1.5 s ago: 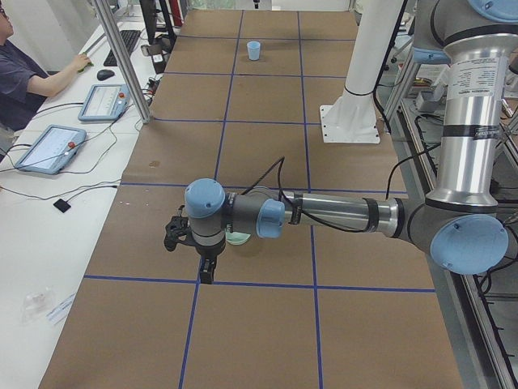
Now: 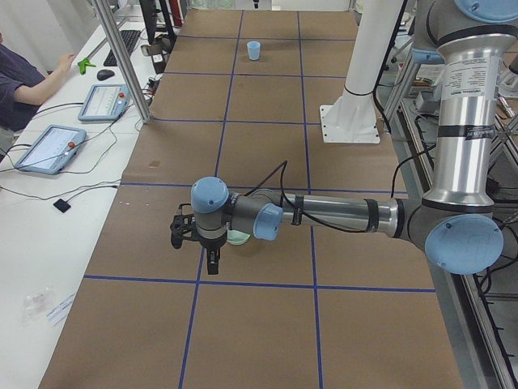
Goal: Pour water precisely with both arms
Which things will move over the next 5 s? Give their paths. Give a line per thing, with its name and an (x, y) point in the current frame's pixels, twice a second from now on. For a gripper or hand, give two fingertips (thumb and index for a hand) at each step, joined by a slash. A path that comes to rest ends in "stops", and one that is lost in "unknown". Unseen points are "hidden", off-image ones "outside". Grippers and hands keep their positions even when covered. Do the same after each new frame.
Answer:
pale green bowl: (237, 234) (237, 234) (237, 234) (237, 232) (237, 230) (236, 227) (226, 195) (213, 156) (228, 125) (238, 115) (241, 115)
person's hand: (69, 55)/(76, 54) (64, 64)/(70, 64) (58, 74)/(64, 73) (57, 76)/(63, 75) (56, 76)/(62, 75) (56, 76)/(62, 75) (56, 77)/(61, 76) (56, 77)/(61, 76) (56, 78)/(61, 77) (55, 80)/(60, 80) (54, 81)/(59, 81)
robot's left gripper: (214, 270)/(215, 243) (220, 255)/(218, 230) (229, 251)/(227, 228) (236, 249)/(235, 227) (238, 248)/(237, 232) (239, 237)/(239, 237) (234, 217)/(234, 216) (220, 166)/(220, 166) (235, 131)/(235, 130) (245, 122)/(245, 122) (246, 121)/(246, 121)

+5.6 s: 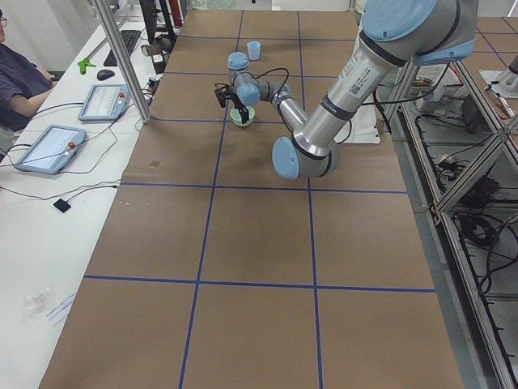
robot's right gripper: (255, 4)/outside outside (258, 10)/outside (264, 27)/(267, 17) (265, 45)/(268, 36) (261, 54)/(265, 44) (258, 57)/(262, 47) (256, 61)/(260, 51) (255, 60)/(259, 49) stops

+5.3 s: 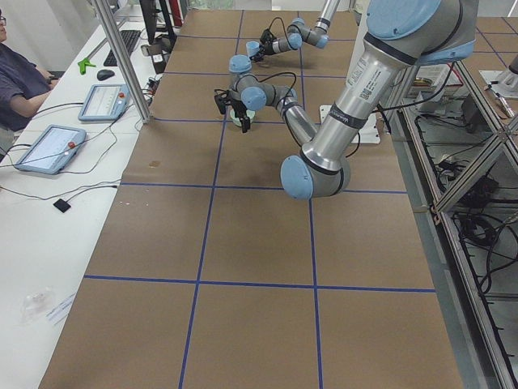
light blue cup: (253, 50) (253, 50) (251, 49) (247, 47) (247, 52) (247, 56) (250, 66) (254, 77) (255, 82) hidden hidden
robot's left gripper: (245, 132)/(238, 118) (245, 133)/(238, 119) (245, 133)/(238, 119) (245, 134)/(238, 120) (245, 133)/(239, 119) (246, 132)/(239, 118) (243, 136)/(238, 121) (237, 142)/(233, 127) (237, 145)/(232, 130) stops
robot's right gripper: (251, 59)/(256, 48) (250, 58)/(255, 48) (247, 57)/(251, 49) (244, 55)/(247, 47) (240, 55)/(240, 47) (238, 68)/(234, 60) (246, 82)/(238, 76) (251, 91)/(242, 85) (257, 97)/(247, 91) (261, 101)/(252, 95) (263, 104)/(253, 98)

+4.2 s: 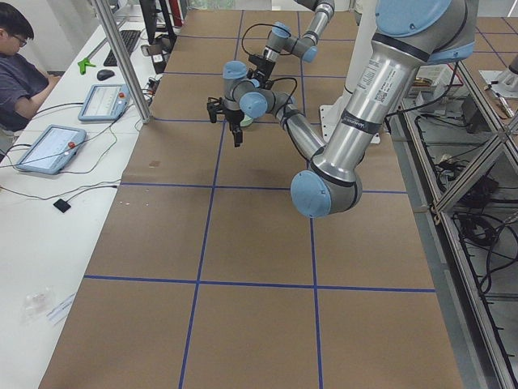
robot's right gripper: (259, 99)/(249, 93) (262, 102)/(252, 96) (264, 104)/(254, 98) (262, 102)/(252, 96) (261, 102)/(251, 96) (260, 105)/(250, 99) (261, 104)/(250, 97) (262, 101)/(251, 95) (261, 101)/(251, 95) (258, 100)/(247, 94) (251, 91)/(241, 85)

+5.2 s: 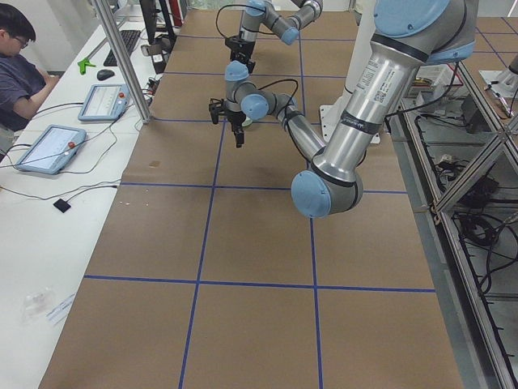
light blue cup: hidden hidden (218, 23) (227, 23) (235, 23) (243, 28) (250, 36) (254, 40) (258, 43) stops
person's hand: (53, 76)/(59, 79) (53, 77)/(59, 79) (53, 77)/(59, 79) (53, 79)/(58, 80) (53, 81)/(58, 82) (52, 83)/(57, 83) (55, 82)/(60, 82) (68, 70)/(73, 72) (76, 62)/(83, 65) stops
robot's left gripper: (239, 147)/(235, 132) (244, 135)/(242, 119) (244, 129)/(243, 113) stops
robot's right gripper: (244, 81)/(235, 74) (226, 46)/(221, 38) (219, 35)/(218, 27) (221, 34)/(221, 27) (232, 27)/(234, 21) (240, 35)/(242, 30) (247, 44)/(249, 38) (253, 49)/(254, 43) (255, 50)/(257, 44) (259, 51)/(259, 45) (259, 51)/(260, 45)

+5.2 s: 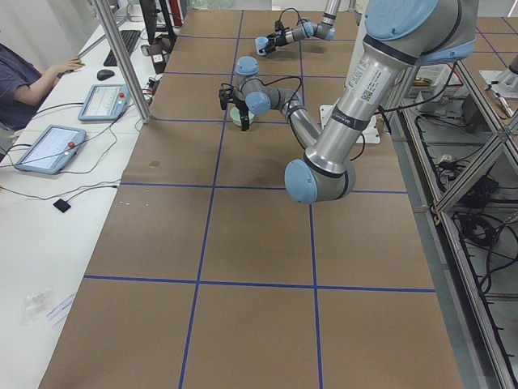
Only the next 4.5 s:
rod with green handle: (97, 42) (94, 39) (91, 38) (86, 34) (81, 29) (78, 28) (75, 27) (77, 27) (75, 27) (72, 27)
person's hand: (77, 59)/(85, 63) (72, 56)/(80, 62) (71, 54)/(78, 62) (72, 55)/(78, 62) (71, 57)/(77, 61) stops
robot's right gripper: (260, 52)/(261, 44) (261, 50)/(262, 41) (262, 49)/(262, 40) (263, 45)/(264, 36) (264, 41)/(264, 31) (261, 34)/(260, 24) (257, 28)/(256, 19) (253, 24)/(252, 16) (251, 18)/(249, 10) (250, 13)/(248, 6)

